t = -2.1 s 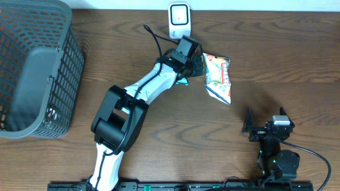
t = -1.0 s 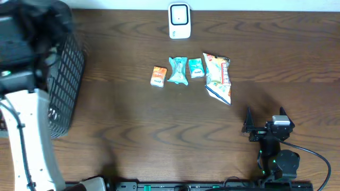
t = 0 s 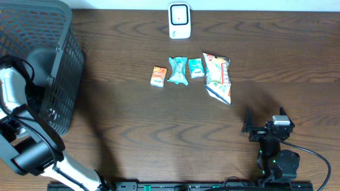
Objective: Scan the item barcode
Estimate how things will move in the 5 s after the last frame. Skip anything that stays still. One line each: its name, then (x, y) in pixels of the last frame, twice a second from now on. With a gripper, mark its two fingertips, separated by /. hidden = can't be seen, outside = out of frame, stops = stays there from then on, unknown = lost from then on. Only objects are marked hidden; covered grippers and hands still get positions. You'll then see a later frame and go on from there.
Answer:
dark box with round label: (52, 114) (52, 114) hidden hidden hidden hidden hidden (143, 73) stops
robot's left gripper: (43, 124)/(55, 105) (45, 124)/(59, 107) (47, 120)/(57, 108) (20, 77)/(29, 62) (46, 29)/(56, 15) (128, 42)/(144, 37) (135, 64)/(151, 62) (129, 56)/(153, 52) (82, 59)/(114, 50) (62, 98)/(90, 79) (50, 112)/(72, 86)

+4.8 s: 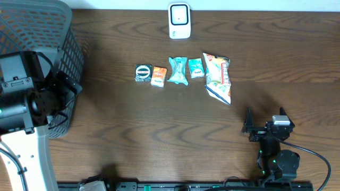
robot's right gripper: (249, 108)/(278, 108) (249, 108)/(278, 108) (249, 108)/(279, 108) (238, 109)/(264, 103) (265, 124)/(287, 103) (243, 66)/(272, 51) (217, 67)/(231, 65) (214, 76)/(234, 78) (208, 80)/(232, 81) (205, 81)/(228, 83) (204, 75)/(227, 76)

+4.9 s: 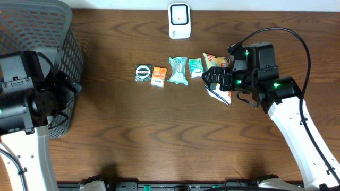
robot's right gripper: (203, 76)/(226, 77) (212, 72)/(237, 74) (211, 75)/(236, 77) (210, 70)/(235, 72) (210, 69)/(235, 72) (210, 68)/(235, 71) (211, 68)/(236, 70) (203, 68)/(228, 66) (211, 79)/(235, 75) (220, 82)/(224, 81) (224, 70)/(238, 71)

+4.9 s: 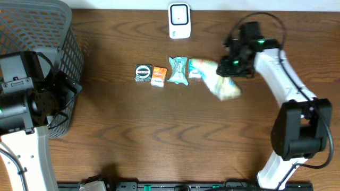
snack bag: (216, 80) (217, 82) (214, 79) (213, 75) (216, 74) (221, 74) (225, 77) (218, 76) (221, 70) (211, 80) (202, 89)
robot's right gripper: (218, 71)/(227, 71) (218, 72)/(238, 72) (185, 77)/(209, 64) (194, 86)/(211, 71) (214, 83)/(228, 68) (216, 83)/(232, 70) (226, 86)/(247, 79) (226, 84)/(226, 84) (221, 68)/(221, 68) (230, 84)/(235, 87) (220, 73)/(238, 78)

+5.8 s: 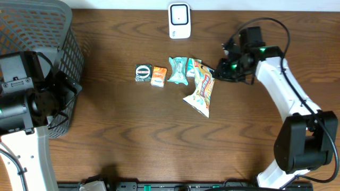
snack bag: (202, 89) (202, 91) (218, 94) (230, 95) (225, 97) (220, 101) stops
robot's right gripper: (213, 75)/(214, 76) (196, 79)/(196, 79) (228, 85)/(228, 85) (236, 90)/(236, 90) (224, 96)/(224, 96) (223, 100)/(223, 100) (215, 114)/(215, 114) (200, 78)/(225, 76) (218, 71)/(224, 71) (215, 84)/(223, 84) (215, 105)/(217, 104)

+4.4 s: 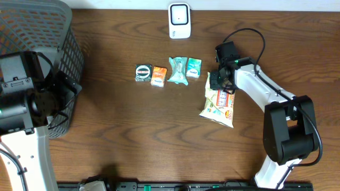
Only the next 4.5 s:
snack bag: (219, 100) (220, 101) (220, 103) (220, 106) (220, 106) (216, 101) (213, 96) (218, 95) (228, 96) (235, 98)
robot's right gripper: (215, 84)/(222, 84) (219, 98)/(223, 97) (210, 117)/(211, 117) (205, 94)/(222, 92) (199, 99)/(221, 96) (219, 100)/(231, 100) (220, 95)/(221, 95) (197, 84)/(198, 84) (222, 88)/(228, 91) (233, 80)/(252, 86)

